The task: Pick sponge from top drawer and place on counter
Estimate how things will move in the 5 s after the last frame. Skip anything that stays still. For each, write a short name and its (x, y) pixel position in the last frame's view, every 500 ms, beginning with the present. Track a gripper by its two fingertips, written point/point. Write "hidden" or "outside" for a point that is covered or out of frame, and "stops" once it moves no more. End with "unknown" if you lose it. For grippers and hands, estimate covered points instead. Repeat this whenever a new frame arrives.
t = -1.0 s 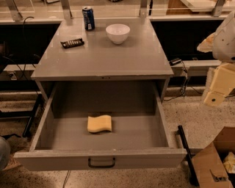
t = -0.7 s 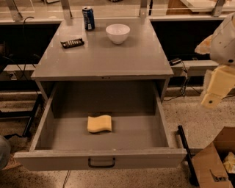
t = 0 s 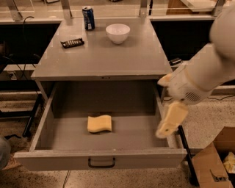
yellow sponge: (99, 124) (99, 124) (99, 124) (99, 124) (99, 124) (99, 124) (99, 124) (99, 124) (99, 124) (99, 124) (101, 119)
robot gripper: (159, 137)/(158, 83) (142, 141)/(145, 90) (135, 143)/(140, 92) (126, 138)/(131, 91) (113, 133)/(120, 91) (104, 131)/(111, 92) (101, 134)/(108, 98) (101, 137)/(107, 104) (100, 137)/(104, 110) (101, 133)/(103, 115) (103, 126)/(103, 112)

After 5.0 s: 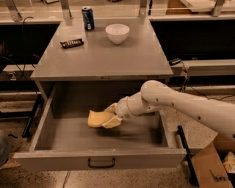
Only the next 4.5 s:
yellow sponge: (101, 119) (114, 99) (119, 93) (120, 81) (123, 61) (125, 50) (127, 50) (127, 51) (127, 52) (127, 53)
robot gripper: (103, 126)/(103, 112) (117, 108)/(117, 91) (122, 101)/(122, 84) (122, 89)/(123, 72) (125, 69)/(126, 54) (127, 57)/(130, 44) (129, 56)/(131, 45) (128, 57)/(131, 47) (128, 58)/(131, 48) (131, 60)/(139, 42)

